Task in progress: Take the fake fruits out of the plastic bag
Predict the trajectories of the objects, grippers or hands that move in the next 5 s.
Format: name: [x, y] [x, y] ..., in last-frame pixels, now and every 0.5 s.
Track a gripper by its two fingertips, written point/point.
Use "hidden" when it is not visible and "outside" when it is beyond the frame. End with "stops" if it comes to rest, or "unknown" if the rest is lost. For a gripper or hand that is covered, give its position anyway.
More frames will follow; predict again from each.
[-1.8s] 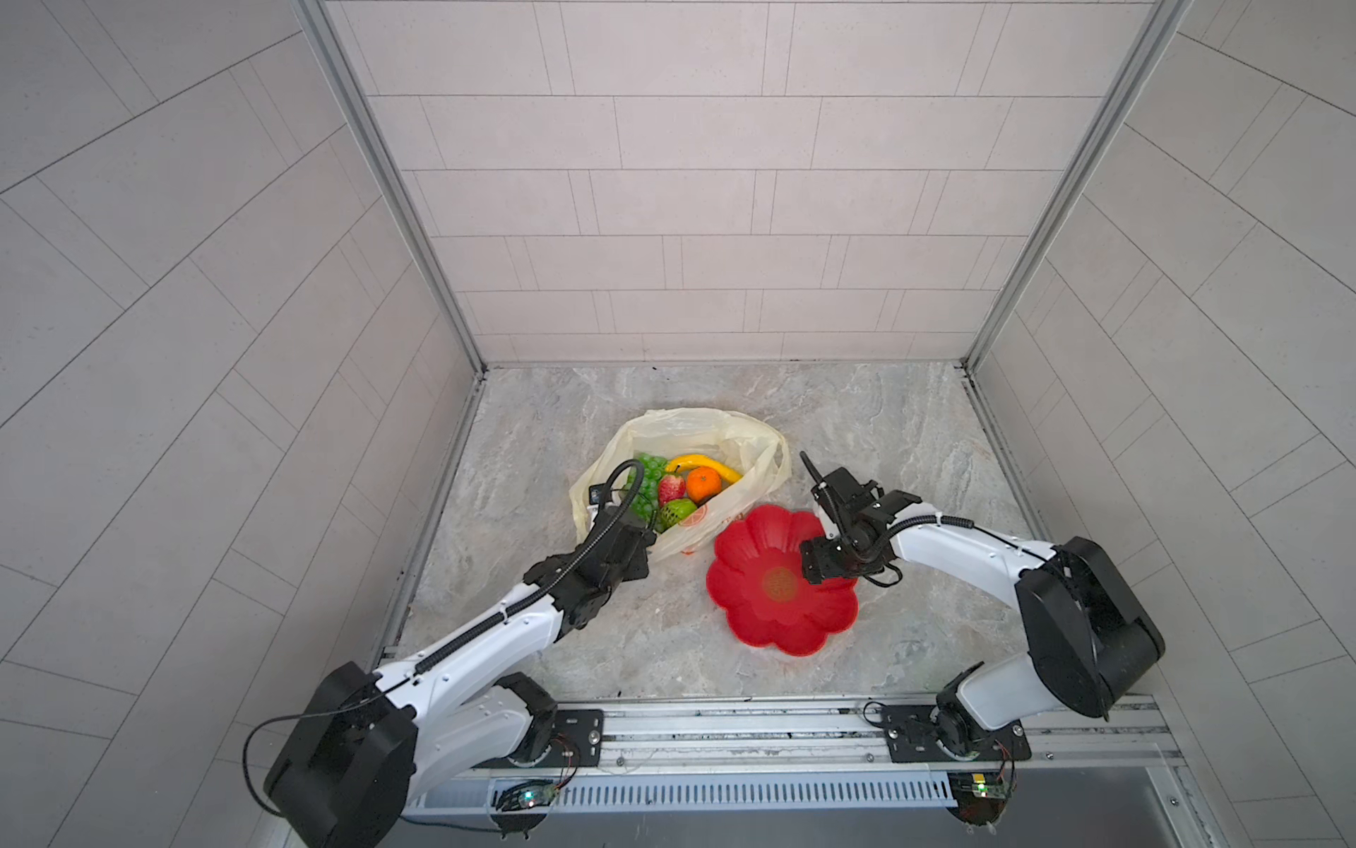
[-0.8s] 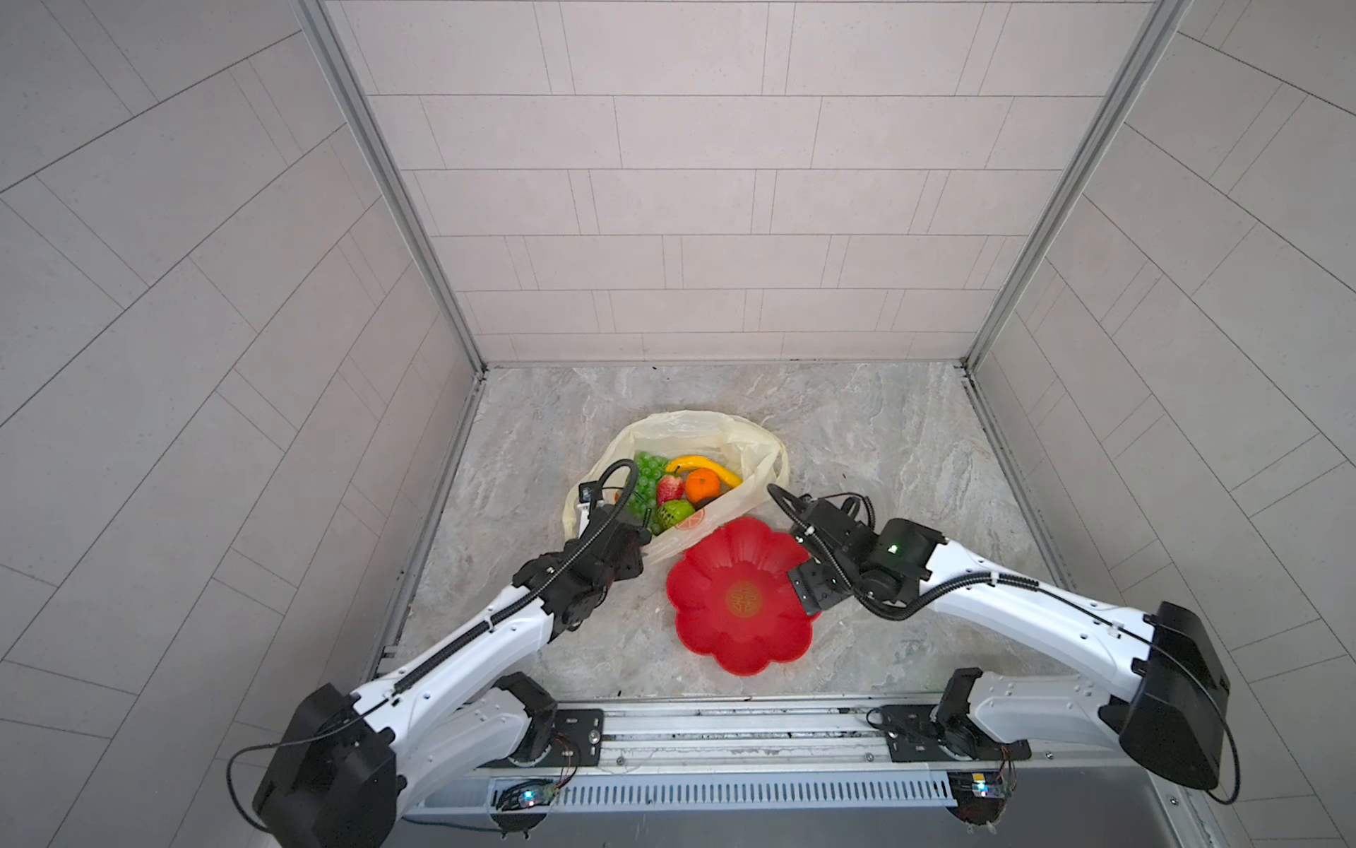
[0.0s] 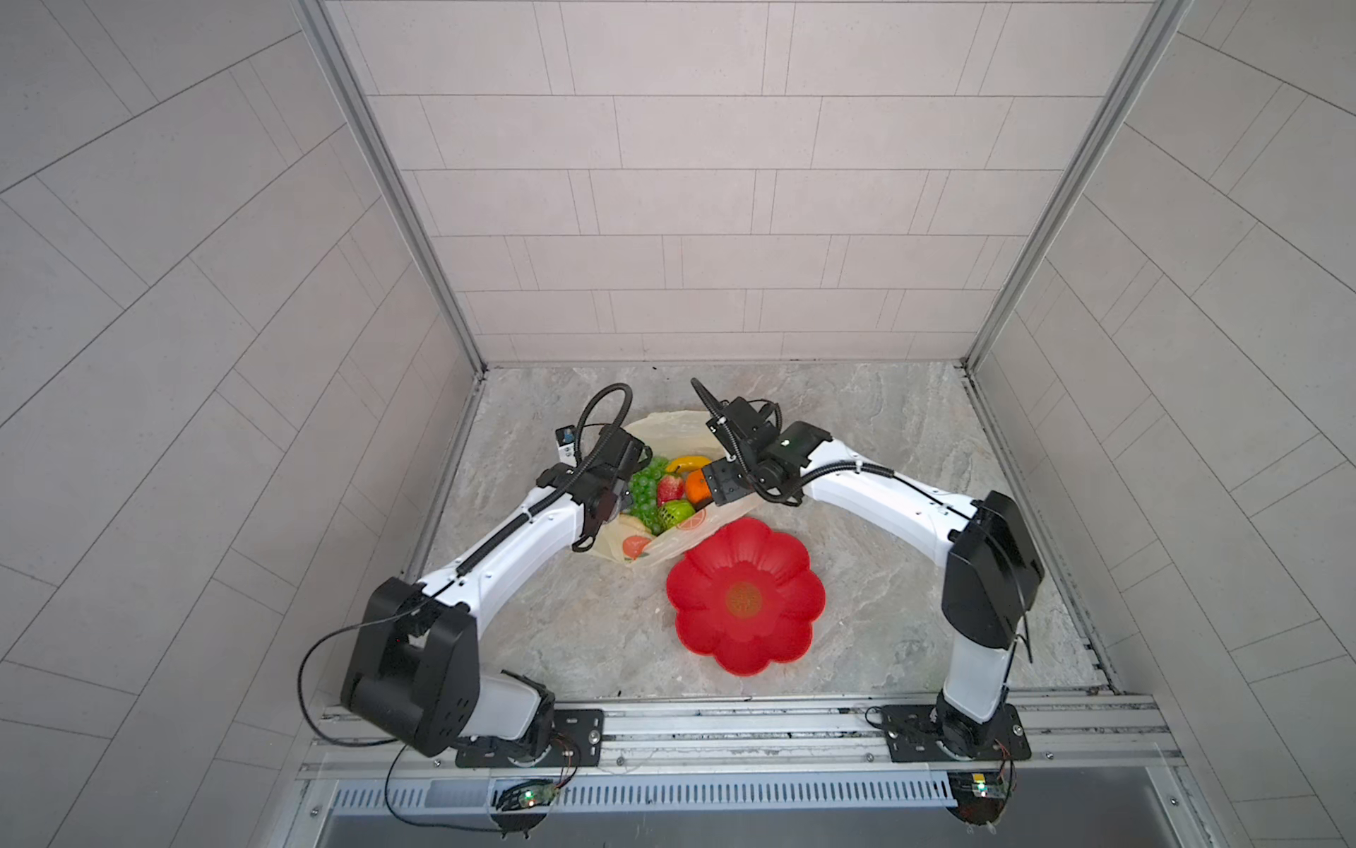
pale yellow plastic bag: [672, 483] [670, 485] [638, 467] [634, 475] stops
bumpy green fruit: [676, 515] [678, 515] [650, 497] [637, 498] [636, 500] [636, 500] [636, 500] hidden hidden hidden hidden
orange: [701, 485] [701, 485] [671, 465] [654, 462] [650, 462] [650, 462] [650, 462] hidden hidden hidden hidden
yellow banana: [703, 466] [703, 466] [673, 448] [656, 445] [654, 445] [653, 445] [653, 445] hidden hidden [653, 445] hidden
green grape bunch: [646, 492] [648, 492] [618, 473] [606, 479] stops
pink-red strawberry: [670, 488] [670, 488] [643, 473] [625, 472] [621, 473] [621, 473] [621, 473] [621, 473] hidden hidden [621, 477]
dark brown fruit: hidden [710, 509] hidden [663, 481] [663, 481] [663, 481] [663, 481] hidden hidden hidden hidden
left gripper: [612, 496]/[619, 500] [614, 502]/[621, 507] [569, 491]/[576, 495] [573, 505]/[579, 509] [577, 512]/[583, 517] [572, 518]/[578, 522] stops
right gripper: [712, 485]/[722, 507] [731, 505]/[737, 511] [689, 473]/[695, 479] [681, 489]/[687, 496] [692, 503]/[698, 509] [687, 498]/[697, 508] [668, 495]/[686, 514] [626, 500]/[649, 521] stops

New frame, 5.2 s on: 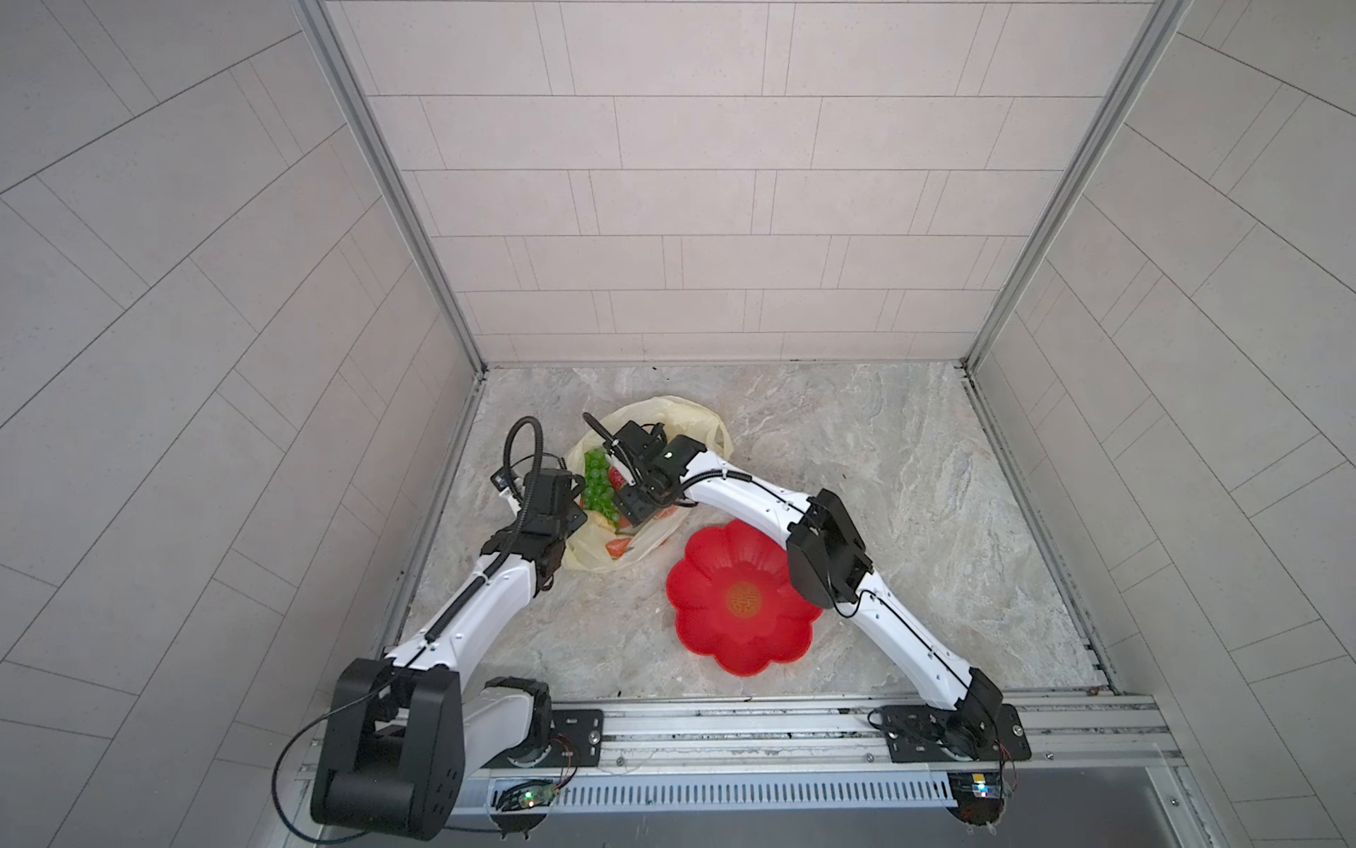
left gripper: [570, 522]/[576, 526] [570, 522]/[576, 526] [570, 522]/[576, 526] [570, 522]/[576, 526] [570, 522]/[576, 526] [570, 522]/[576, 526] [570, 522]/[576, 526] [570, 522]/[576, 526] [579, 516]/[585, 520] [594, 506]/[601, 511] [596, 506]/[602, 510]
right gripper: [621, 502]/[646, 509] [636, 501]/[661, 511] [667, 499]/[693, 514] [711, 542]/[736, 564] [731, 555]/[755, 582] [742, 561]/[761, 592] [745, 567]/[766, 597] [742, 577]/[771, 604] [715, 548]/[742, 573] [670, 496]/[694, 521] [657, 477]/[683, 499]

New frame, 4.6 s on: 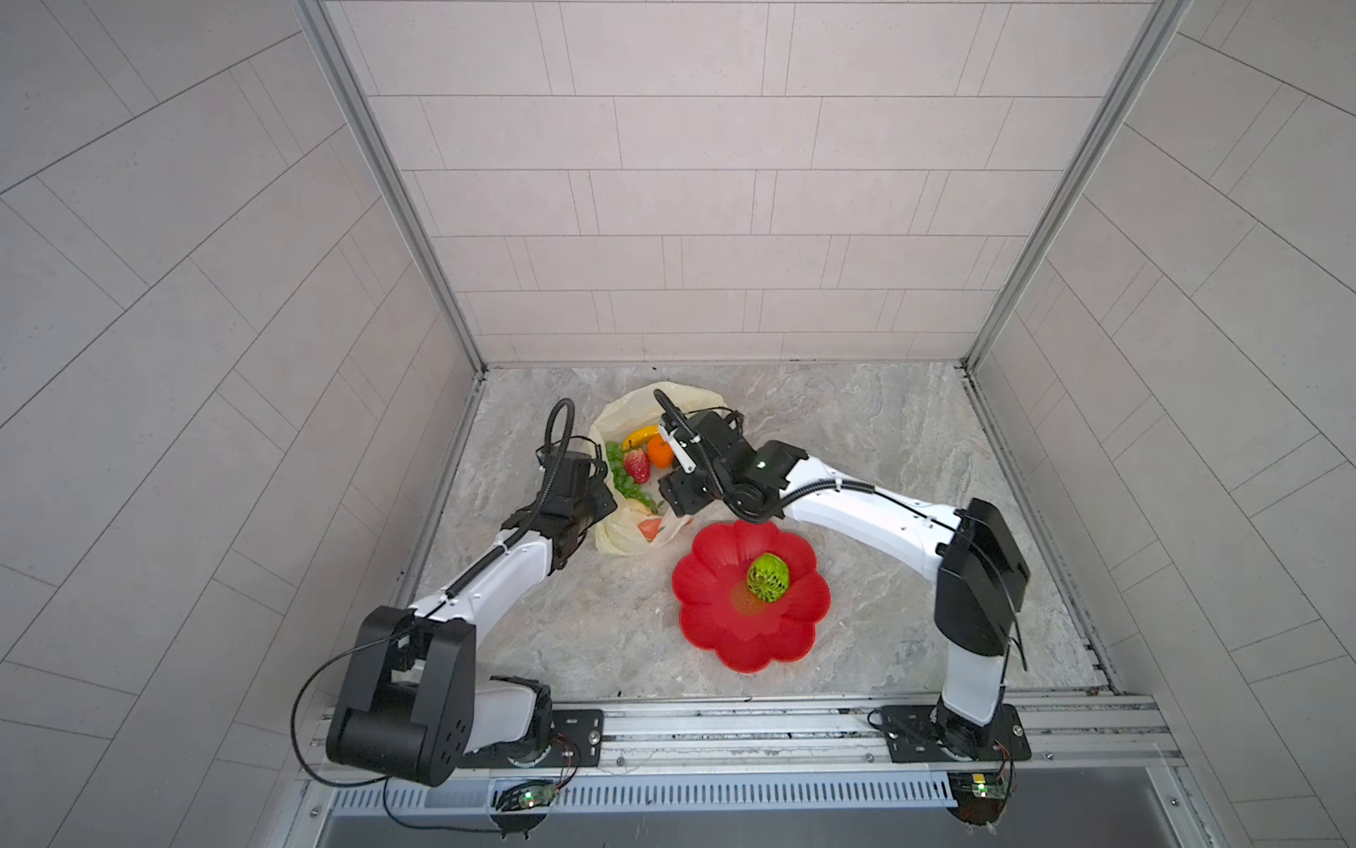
orange: [661, 452] hidden hidden hidden hidden hidden hidden [708, 530] hidden hidden hidden
right gripper: [661, 485]/[684, 511] [656, 475]/[682, 496] [652, 464]/[680, 481] [649, 456]/[678, 468] [650, 456]/[678, 464] [644, 453]/[672, 465] [667, 469]/[693, 488] [699, 537]/[726, 557] [715, 575]/[740, 600] [728, 584]/[750, 612] [750, 589]/[767, 621]

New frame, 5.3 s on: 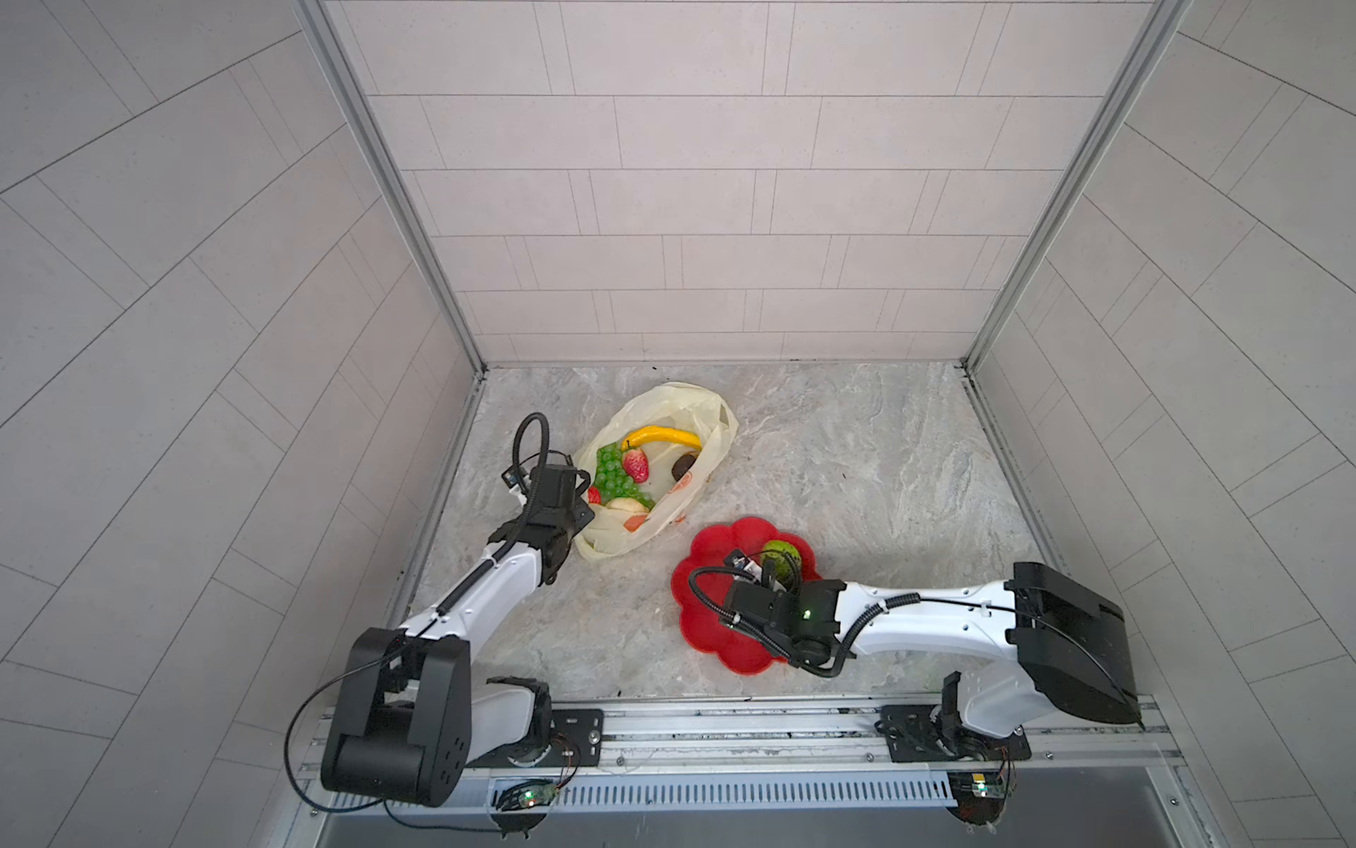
left gripper: [578, 515]/[585, 519] [578, 515]/[585, 519] [593, 513]/[600, 517] [610, 515]/[617, 519] [596, 525]/[603, 530] [606, 516]/[612, 520] [593, 519]/[600, 524] [576, 536]/[583, 541] stops
right gripper: [763, 587]/[778, 621] [763, 587]/[780, 630] [756, 591]/[778, 628] [718, 509]/[737, 538] [656, 513]/[676, 540] [647, 523]/[668, 549] [650, 532]/[670, 558] [655, 528]/[672, 553] [642, 509]/[661, 534] [627, 504]/[649, 527] [626, 507]/[651, 527]

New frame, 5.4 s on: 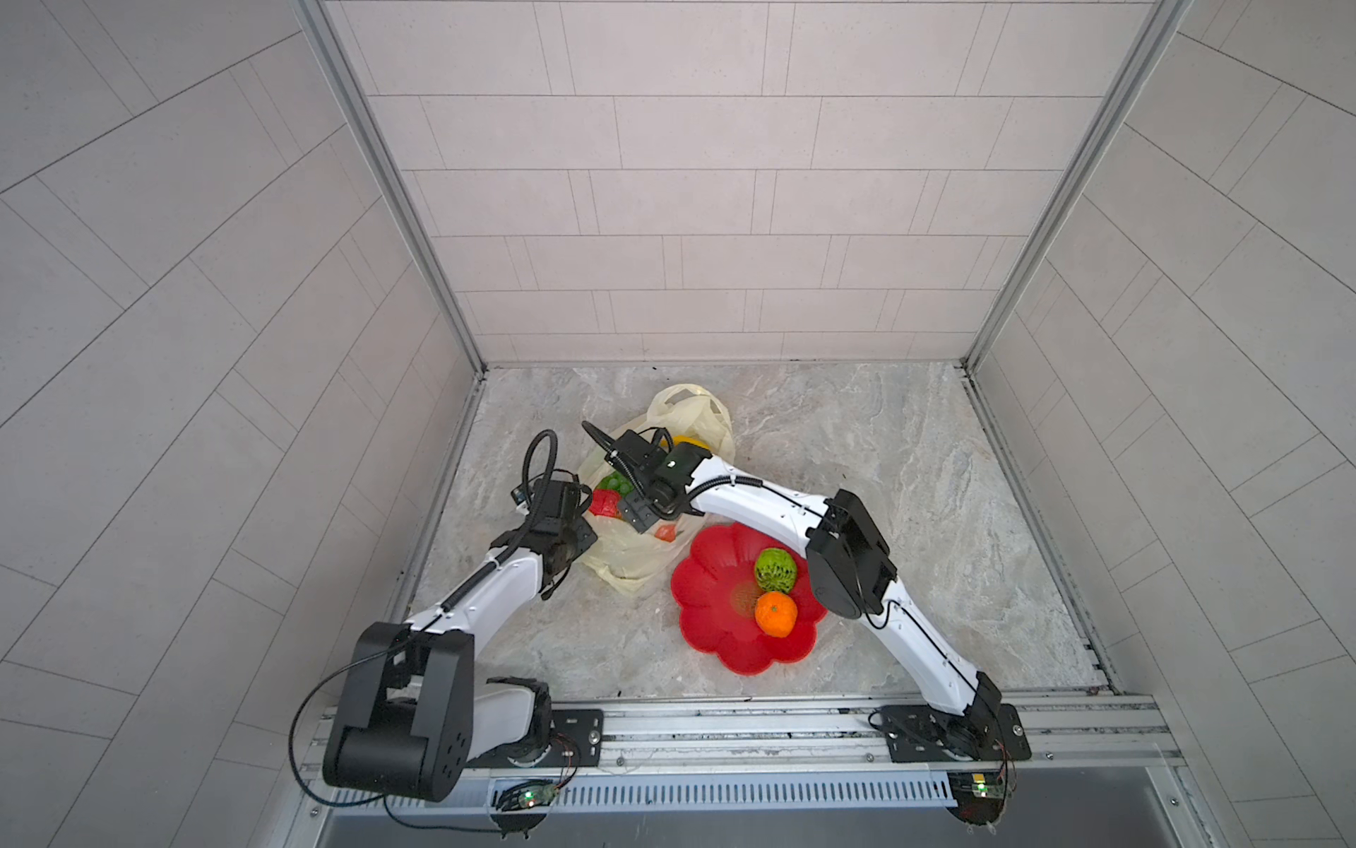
right gripper: [625, 509]/[653, 526] [629, 511]/[654, 522] [633, 509]/[658, 520] [646, 500]/[670, 516] [671, 513]/[696, 528] [697, 529]/[725, 542] [718, 545]/[748, 555] [720, 547]/[750, 558] [722, 545]/[752, 555] [716, 549]/[756, 557] [708, 532]/[745, 546]

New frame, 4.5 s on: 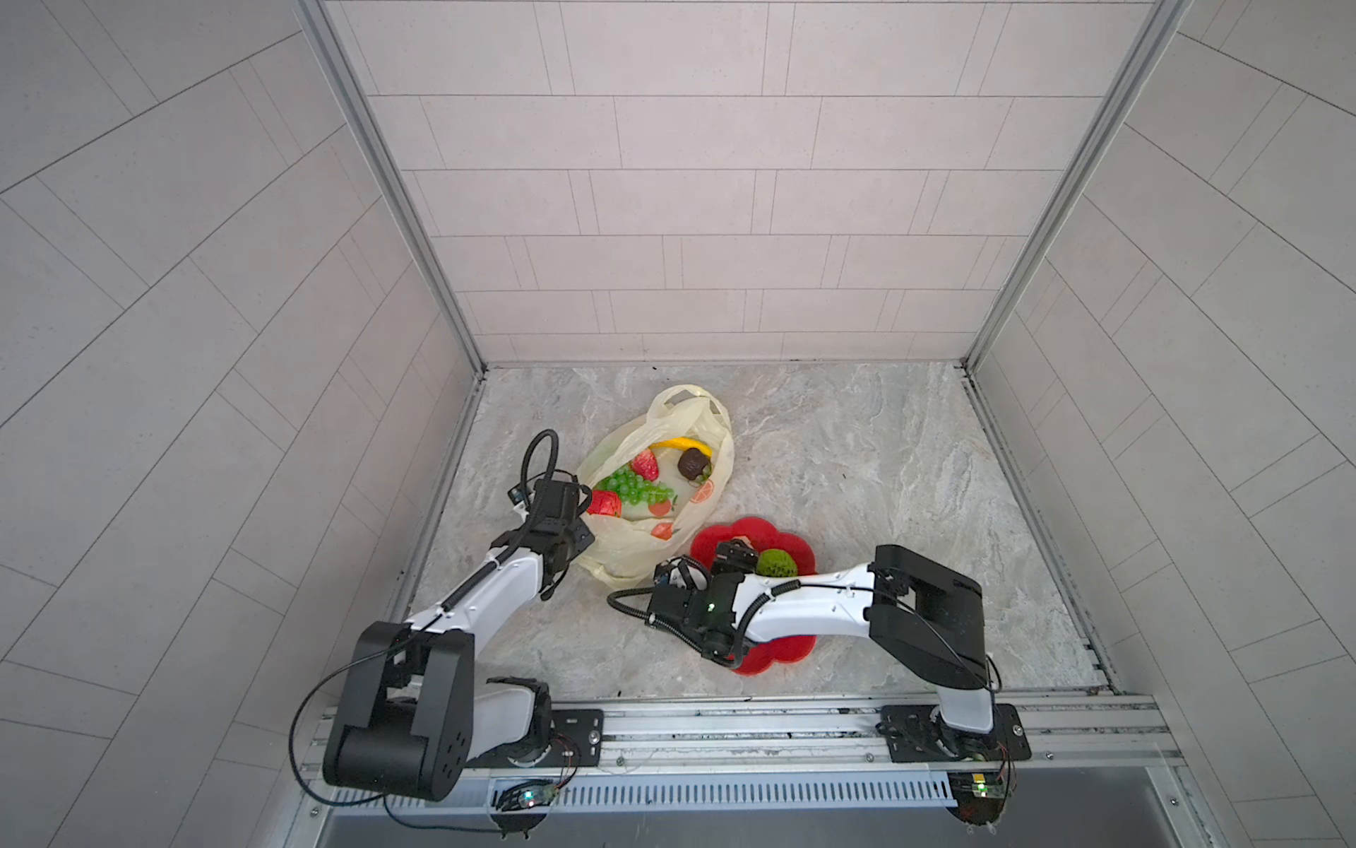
right gripper: [716, 549]/[756, 558] [706, 529]/[741, 545] [673, 505]/[695, 533] [642, 511]/[663, 538] [626, 525]/[647, 553] [611, 538]/[632, 566] [614, 519]/[632, 547] [600, 500]/[617, 530] [588, 493]/[603, 522] stops

